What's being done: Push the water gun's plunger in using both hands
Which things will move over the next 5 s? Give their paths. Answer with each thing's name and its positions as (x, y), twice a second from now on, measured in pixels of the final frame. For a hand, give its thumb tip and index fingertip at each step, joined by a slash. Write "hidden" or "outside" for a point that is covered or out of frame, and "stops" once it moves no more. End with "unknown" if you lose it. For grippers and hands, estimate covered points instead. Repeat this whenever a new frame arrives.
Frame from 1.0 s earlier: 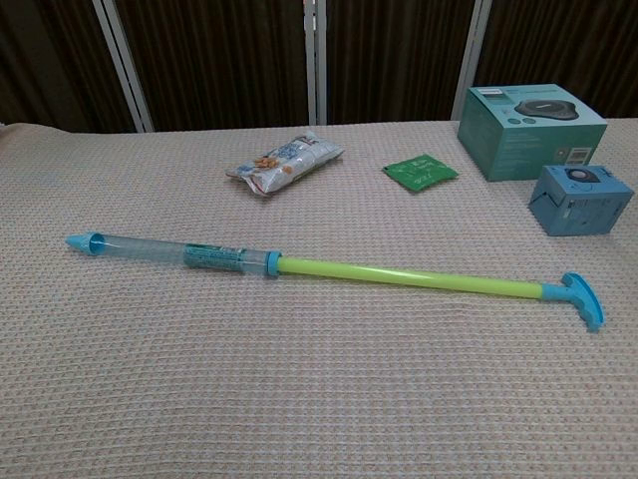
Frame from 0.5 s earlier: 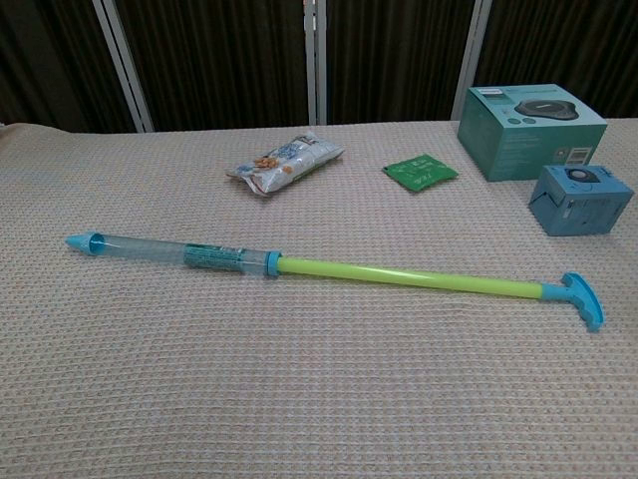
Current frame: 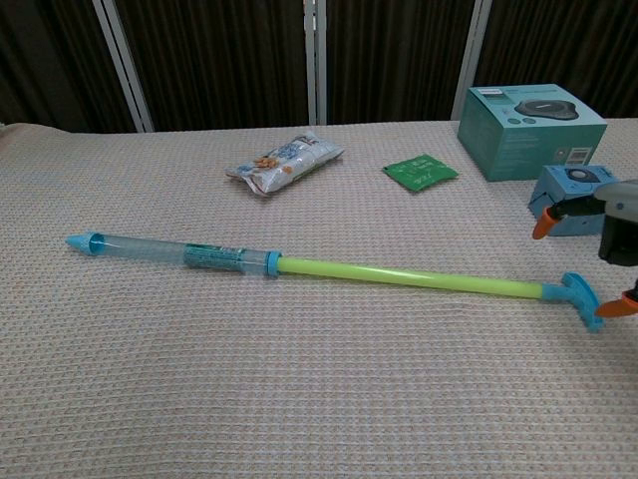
blue and green water gun: (334, 270) (334, 270) (333, 271) (331, 273) (333, 269) (342, 266) (345, 263) (348, 263) (348, 255) (346, 242) (360, 238)
left robot hand: outside outside outside outside (22, 243)/(72, 158) (114, 261)/(158, 195) (145, 268)/(172, 223) (157, 274)/(177, 237) (163, 268)/(178, 236) (169, 249)/(174, 226) (211, 254)/(216, 230)
right robot hand: (596, 313)/(535, 237) (527, 313)/(500, 271) (521, 311)/(509, 280) (518, 299)/(518, 280) (520, 287)/(520, 267) (529, 280)/(529, 261) (534, 276)/(533, 257) (537, 275)/(536, 255) (537, 270)/(537, 249) (534, 263)/(533, 242) (484, 250)/(494, 233)

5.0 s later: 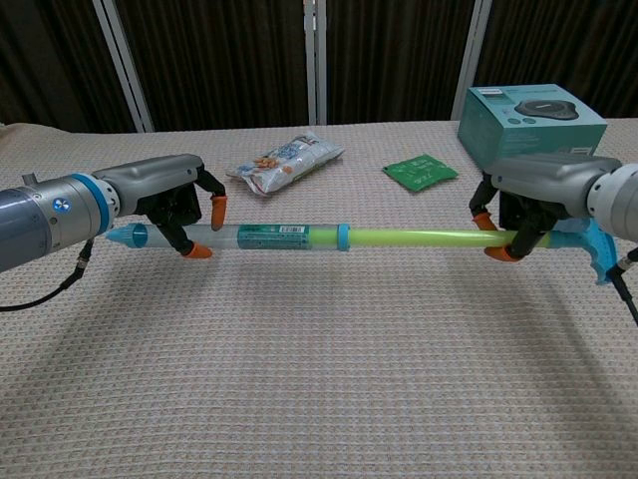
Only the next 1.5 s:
blue and green water gun: (360, 238) (353, 245) (349, 250) (350, 275)
left robot hand: (211, 254)/(216, 230) (260, 264)/(263, 237) (272, 270)/(275, 243) (227, 248)/(247, 164)
right robot hand: (484, 250)/(494, 233) (431, 256)/(440, 237) (418, 259)/(425, 241) (487, 249)/(450, 174)

